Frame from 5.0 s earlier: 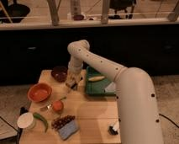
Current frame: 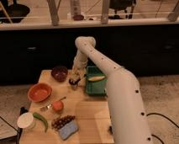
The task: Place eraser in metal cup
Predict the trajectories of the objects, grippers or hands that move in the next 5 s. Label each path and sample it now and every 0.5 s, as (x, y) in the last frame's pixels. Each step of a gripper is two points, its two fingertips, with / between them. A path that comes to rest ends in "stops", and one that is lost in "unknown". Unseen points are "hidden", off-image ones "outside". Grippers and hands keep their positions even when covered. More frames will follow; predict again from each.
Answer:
robot's right gripper: (75, 77)/(73, 75) (75, 76)/(73, 75) (76, 77)/(72, 74) (76, 77)/(72, 74) (76, 77)/(72, 74) (78, 77)/(71, 73) (78, 77)/(71, 73) (79, 77)/(70, 72) (78, 77)/(71, 72) (78, 76)/(71, 73) (77, 76)/(72, 73)

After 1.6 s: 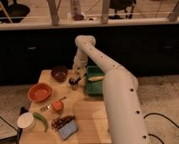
black and grey eraser: (80, 77) (80, 77) (79, 77) (79, 76) (79, 76) (79, 76) (78, 76) (78, 76) (78, 77) (77, 78) (75, 79)
robot's right gripper: (77, 77)/(71, 74) (76, 76)/(72, 74) (78, 77)/(71, 73) (78, 77)/(71, 73) (78, 77)/(71, 72) (78, 77)/(71, 72) (78, 76)/(71, 73) (76, 75)/(73, 74) (73, 76)/(73, 75) (74, 78)/(69, 75) (78, 80)/(64, 72)

